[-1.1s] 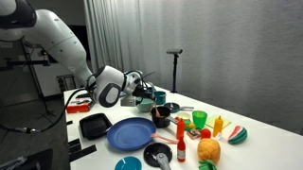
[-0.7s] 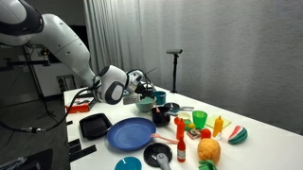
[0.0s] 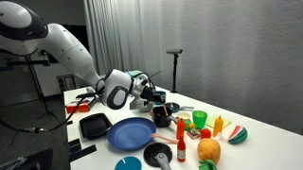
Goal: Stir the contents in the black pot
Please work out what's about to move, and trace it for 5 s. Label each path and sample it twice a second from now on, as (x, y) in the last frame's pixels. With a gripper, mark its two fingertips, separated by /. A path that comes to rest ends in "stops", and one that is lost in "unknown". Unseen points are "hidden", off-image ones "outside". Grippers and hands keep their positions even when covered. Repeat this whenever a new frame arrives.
pink spoon: (165, 110) (161, 109) (164, 107) (161, 107) (159, 105) (163, 104) (160, 107) (161, 104) (159, 106) (156, 109) (158, 108)
gripper: (164, 102)/(163, 102) (157, 103)/(156, 103) (164, 96)/(163, 96) (158, 101)/(157, 101) (155, 94)/(154, 94) (164, 92)/(163, 92) (158, 99)/(157, 100) (156, 94)/(155, 94) (163, 95)/(162, 95) (151, 101)/(150, 101) (156, 99)/(155, 99)

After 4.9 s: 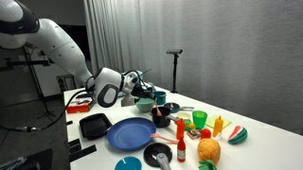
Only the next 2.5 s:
pink spoon: (157, 107) (165, 111) (164, 108) (162, 104) (155, 107) (157, 111)
gripper: (155, 98)/(154, 98) (165, 103)/(164, 103) (162, 99)/(162, 99) (159, 93)/(159, 93) (154, 96)/(153, 96) (155, 101)/(147, 101)

